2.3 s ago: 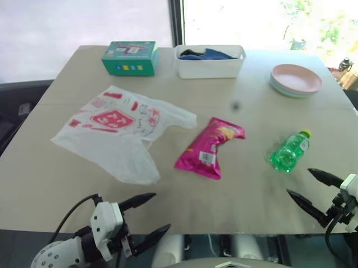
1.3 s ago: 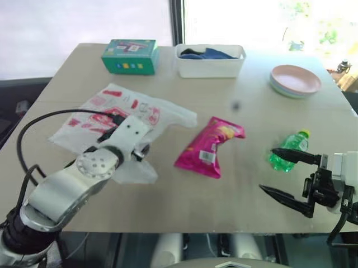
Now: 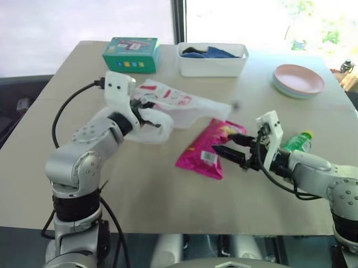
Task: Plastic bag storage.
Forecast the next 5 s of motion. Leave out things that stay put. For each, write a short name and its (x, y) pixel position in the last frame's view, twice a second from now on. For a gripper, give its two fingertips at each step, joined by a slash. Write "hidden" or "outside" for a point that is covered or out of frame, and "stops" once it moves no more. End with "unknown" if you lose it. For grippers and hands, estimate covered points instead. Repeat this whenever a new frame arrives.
white plastic bag with red print: (152, 112) (155, 115) (160, 115) (163, 114) (167, 120) (171, 124) (171, 117) (173, 116) (172, 116) (170, 117) (166, 117)
pink snack packet: (208, 147) (210, 146) (213, 142) (213, 140) (202, 138) (195, 130) (161, 114) (160, 114) (160, 114) (160, 116) (156, 116)
green plastic bottle: (290, 151) (290, 151) (290, 151) (290, 151) (290, 151) (290, 151) (290, 151) (290, 151) (290, 150) (289, 150) (271, 146)
left gripper: (155, 104)/(152, 107) (158, 113)/(155, 116) (161, 112)/(158, 115) (164, 111)/(161, 114) (170, 122)/(167, 124) (176, 129)/(175, 132) (169, 109)/(168, 112) (171, 104)/(171, 107) (175, 104)/(175, 107) stops
right gripper: (228, 136)/(211, 146) (225, 139)/(212, 145) (219, 138)/(212, 142) (214, 137)/(211, 140) (204, 133)/(201, 135) (197, 124)/(195, 127) (155, 113)/(153, 118) (212, 102)/(198, 115) (277, 118)/(258, 125) (302, 133)/(283, 135) (265, 131)/(258, 134)

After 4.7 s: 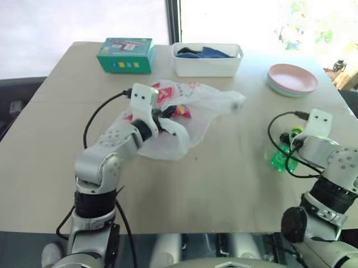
white plastic bag with red print: (170, 117) (162, 118) (153, 120) (145, 126) (144, 132) (146, 130) (152, 123) (181, 112) (210, 110) stops
pink snack packet: (159, 116) (154, 119) (149, 126) (140, 131) (135, 134) (137, 132) (143, 125) (171, 112) (201, 109) (207, 110) (211, 109)
green plastic bottle: (289, 150) (250, 140) (196, 123) (182, 122) (197, 119) (208, 114) (209, 114) (217, 116) (223, 113) (215, 106) (217, 109)
left gripper: (176, 106)/(176, 108) (178, 107)/(178, 110) (184, 116)/(184, 118) (170, 115)/(171, 117) (157, 112)/(159, 114) (164, 107)/(165, 109) (173, 95)/(174, 97) (199, 79)/(200, 82) (208, 79)/(210, 81) (201, 88)/(202, 90) (201, 84)/(202, 86)
right gripper: (299, 134)/(281, 137) (243, 124)/(237, 129) (189, 108)/(183, 115) (187, 105)/(176, 112) (211, 106)/(196, 115) (212, 107)/(200, 124) (215, 111)/(202, 129) (226, 115)/(210, 134) (233, 112)/(217, 131) (224, 102)/(209, 119) (265, 94)/(242, 119)

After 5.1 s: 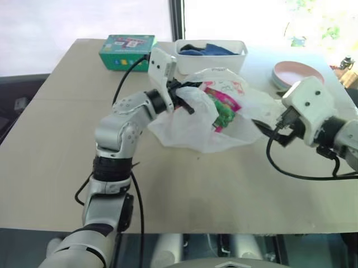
white plastic bag with red print: (211, 112) (208, 111) (205, 111) (204, 110) (202, 108) (197, 109) (199, 113) (200, 114) (199, 112) (200, 113) (202, 114)
pink snack packet: (211, 109) (208, 110) (206, 111) (206, 110) (205, 108) (203, 109) (202, 112) (201, 114) (202, 112) (203, 112) (206, 111)
green plastic bottle: (218, 110) (215, 109) (213, 109) (212, 109) (212, 109) (209, 108) (210, 110) (209, 110) (209, 110) (211, 112) (212, 112)
left gripper: (201, 82)/(202, 84) (191, 73)/(194, 77) (179, 63)/(186, 68) (176, 53)/(190, 62) (165, 42)/(189, 56) (146, 52)/(168, 59) (150, 97)/(160, 113) (167, 169)/(164, 189) (181, 142)/(185, 167) (194, 119)/(203, 144) (200, 110)/(209, 122)
right gripper: (276, 92)/(251, 119) (285, 100)/(267, 116) (279, 104)/(271, 112) (272, 105)/(269, 109) (268, 105)/(264, 109) (267, 105)/(263, 108) (266, 102)/(263, 106) (264, 101)/(261, 104) (263, 104)/(260, 107) (262, 106)/(259, 109) (261, 97)/(257, 99)

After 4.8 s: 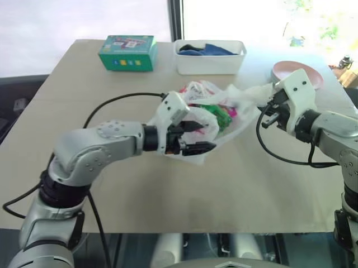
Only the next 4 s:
white plastic bag with red print: (204, 119) (199, 106) (204, 105) (213, 112) (216, 112) (217, 113) (217, 113) (208, 47) (239, 87)
pink snack packet: (206, 114) (206, 106) (204, 106) (208, 113) (210, 114) (211, 114) (211, 114) (208, 81) (246, 109)
green plastic bottle: (214, 114) (210, 109) (210, 112) (214, 117) (216, 118) (217, 119) (217, 119) (218, 77) (257, 106)
left gripper: (204, 127)/(216, 146) (194, 84)/(197, 85) (196, 88)/(201, 92) (214, 110)/(219, 121) (232, 143)/(238, 160) (250, 154)/(255, 179) (250, 164)/(253, 167) outside (185, 30)/(188, 32)
right gripper: (260, 104)/(257, 107) (261, 85)/(258, 87) (263, 57)/(261, 59) (261, 62)/(258, 64) (260, 64)/(257, 66) (261, 64)/(258, 66) (261, 66)/(258, 68) outside (296, 12)/(293, 16)

